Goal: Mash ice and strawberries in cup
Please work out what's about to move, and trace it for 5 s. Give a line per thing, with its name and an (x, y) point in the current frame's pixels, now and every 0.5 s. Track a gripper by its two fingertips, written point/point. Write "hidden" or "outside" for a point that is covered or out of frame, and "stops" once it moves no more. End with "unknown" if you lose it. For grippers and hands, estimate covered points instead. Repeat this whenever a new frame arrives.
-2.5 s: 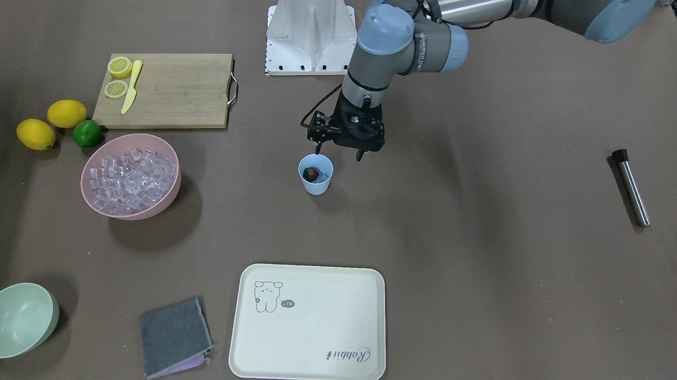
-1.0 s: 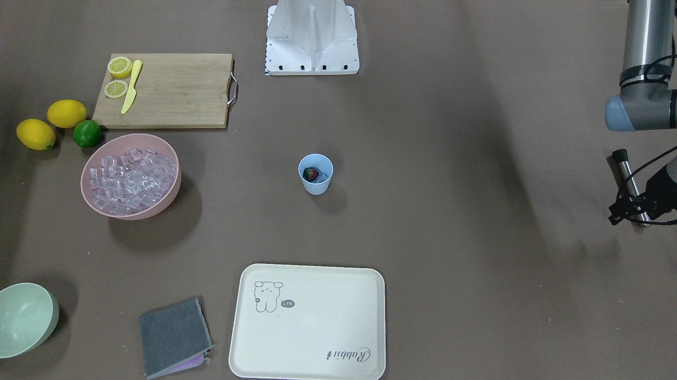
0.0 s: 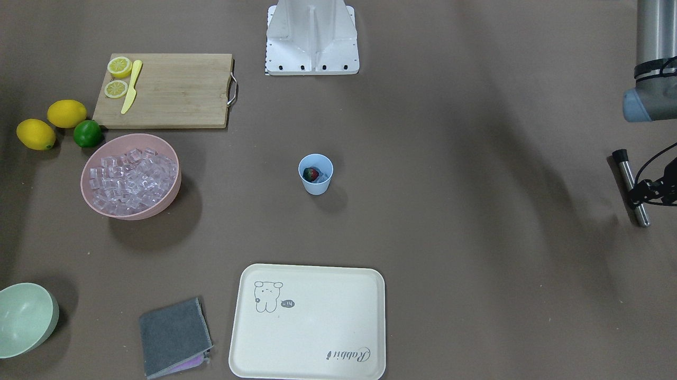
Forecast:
steel muddler with black tip: (632, 188) (632, 188) (632, 188) (632, 188) (622, 196) (613, 205) (603, 214) (542, 199) (477, 184) (411, 161) (344, 136)
robot's left gripper: (661, 203)/(630, 206) (661, 205)/(631, 207) (657, 206)/(629, 208) (648, 206)/(627, 208) (639, 206)/(626, 206) (629, 212)/(619, 212) (610, 233)/(599, 230) (545, 243)/(533, 236) (470, 222)/(458, 212) (392, 175)/(383, 162) (338, 139)/(331, 125)

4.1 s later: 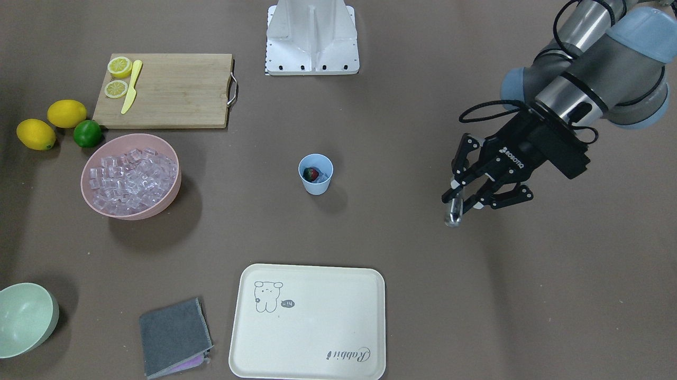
steel muddler with black tip: (460, 179) (394, 154) (331, 131) (322, 137) (313, 142) (314, 144) (314, 146) (316, 152) (315, 155) stops
robot's left gripper: (455, 214)/(443, 203) (370, 161)/(362, 148) (328, 141)/(321, 127) (312, 158)/(304, 145) (311, 143)/(304, 131) (310, 143)/(304, 131) (312, 147)/(305, 135) (314, 155)/(307, 143) (313, 158)/(306, 146) (308, 159)/(301, 147) (307, 161)/(300, 148)

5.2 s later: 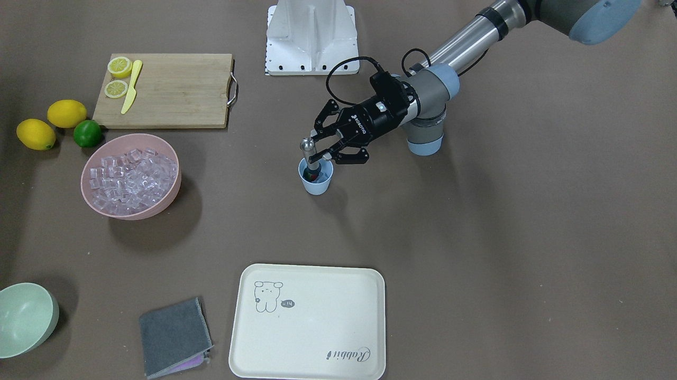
steel muddler with black tip: (310, 157) (315, 155) (321, 146) (348, 148) (395, 161) (442, 174) (517, 185) (600, 195) (660, 197) (664, 180) (655, 172)
robot's left gripper: (308, 160)/(301, 148) (313, 158)/(306, 147) (312, 147)/(305, 135) (338, 154)/(328, 142) (392, 189)/(381, 179) (441, 198)/(430, 191) (497, 206)/(485, 203) (608, 223)/(596, 222) (675, 221)/(662, 221) (673, 199)/(661, 199) (662, 189)/(652, 189)

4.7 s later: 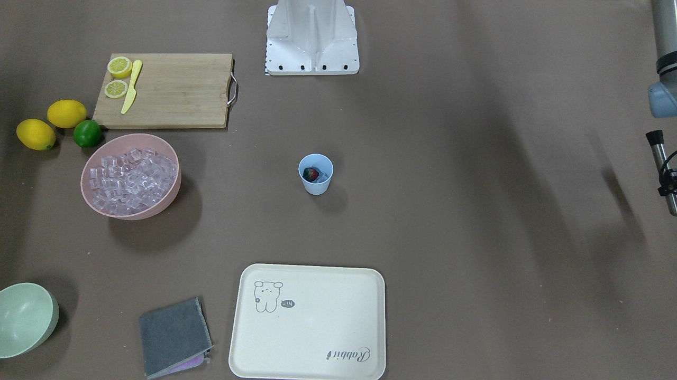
steel muddler with black tip: (665, 173) (649, 171) (633, 168) (624, 170) (618, 172) stops
robot's left gripper: (671, 193)/(660, 194) (653, 188)/(643, 188) (638, 187)/(627, 187) (633, 187)/(621, 187) (653, 194)/(619, 190) outside/(666, 217) outside outside outside outside outside

